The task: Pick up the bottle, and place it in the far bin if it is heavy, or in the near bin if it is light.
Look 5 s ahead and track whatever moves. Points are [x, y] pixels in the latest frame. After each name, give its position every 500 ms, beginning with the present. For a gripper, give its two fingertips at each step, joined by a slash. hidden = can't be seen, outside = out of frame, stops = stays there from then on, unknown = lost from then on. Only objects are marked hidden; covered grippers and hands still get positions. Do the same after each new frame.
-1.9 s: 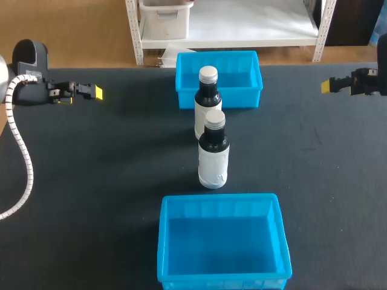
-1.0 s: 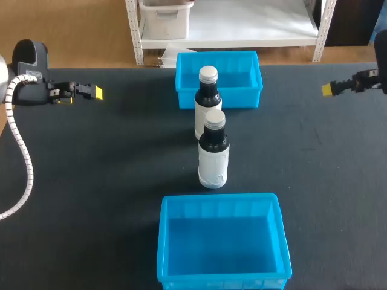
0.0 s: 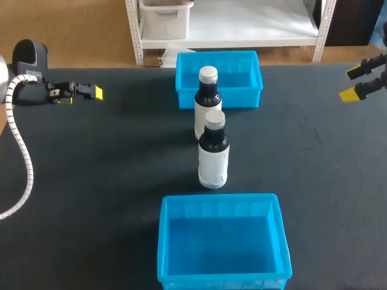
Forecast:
robot's right gripper: [342, 97]/[348, 77] [324, 112]/[318, 85] [289, 118]/[286, 90] [263, 130]/[258, 101] [242, 137]/[236, 107] [228, 146]/[222, 116] [216, 148]/[212, 119] [208, 148]/[204, 120] [206, 146]/[203, 118] [208, 144]/[205, 119] [208, 139]/[207, 124]

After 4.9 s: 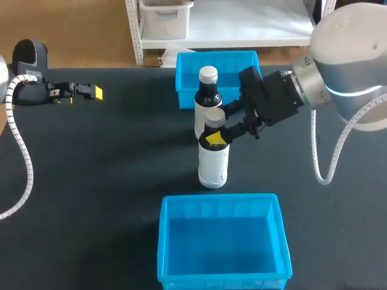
dark bottle with white label: [213, 150] [213, 151] [213, 153] [214, 152] [224, 142] [252, 123] [283, 96] [304, 66] [287, 43] [264, 27] [241, 28]
robot's right gripper: [208, 140]/[207, 124] [209, 143]/[207, 125] [208, 143]/[206, 129] [208, 142]/[207, 128] [215, 134]/[214, 120] [244, 111]/[243, 98] [284, 82]/[284, 69] [303, 52]/[302, 40] [286, 24]/[285, 13] [259, 12]/[260, 1] [235, 13]/[236, 3]

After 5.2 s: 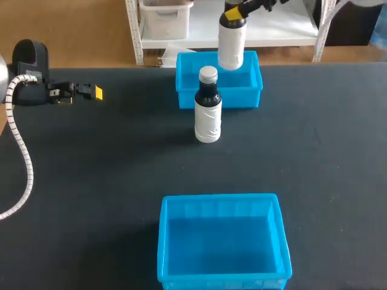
dark bottle with white label: [232, 30] [213, 37] [203, 43] [195, 50] [194, 56] [194, 58] [195, 61] stops
robot's right gripper: [227, 16]/[227, 6] [206, 25]/[208, 15] [196, 30]/[198, 21] [187, 38]/[190, 28] [186, 44]/[189, 34] [187, 48]/[190, 39] [187, 51]/[190, 42] [187, 52]/[190, 42] [195, 54]/[203, 36] [237, 50]/[240, 35] [261, 57]/[256, 40]

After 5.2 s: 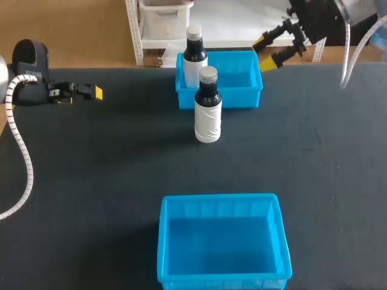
dark bottle with white label: [208, 106] [208, 106] [208, 106] [208, 106] [208, 106] [208, 106] [208, 106] [208, 106] [211, 102] [218, 96] [226, 89]
robot's right gripper: [259, 68]/[253, 51] [241, 87]/[236, 67] [226, 97]/[226, 74] [215, 100]/[218, 74] [211, 102]/[211, 78] [205, 99]/[205, 76] [204, 98]/[204, 78] [202, 95]/[202, 79] [202, 93]/[201, 82] [206, 90]/[206, 80] [217, 79]/[218, 68]

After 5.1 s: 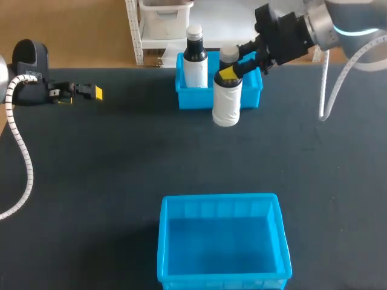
dark bottle with white label: [227, 88] [243, 63] [249, 45] [246, 40] [242, 44] [240, 51] [238, 56] [236, 61] stops
robot's right gripper: [221, 75]/[221, 64] [238, 51]/[239, 40] [245, 28]/[246, 17] [240, 26]/[241, 16] [237, 31]/[237, 21] [235, 39]/[235, 30] [232, 44]/[233, 35] [231, 49]/[232, 40] [231, 52]/[232, 42] [233, 54]/[236, 35] [261, 45]/[263, 29]

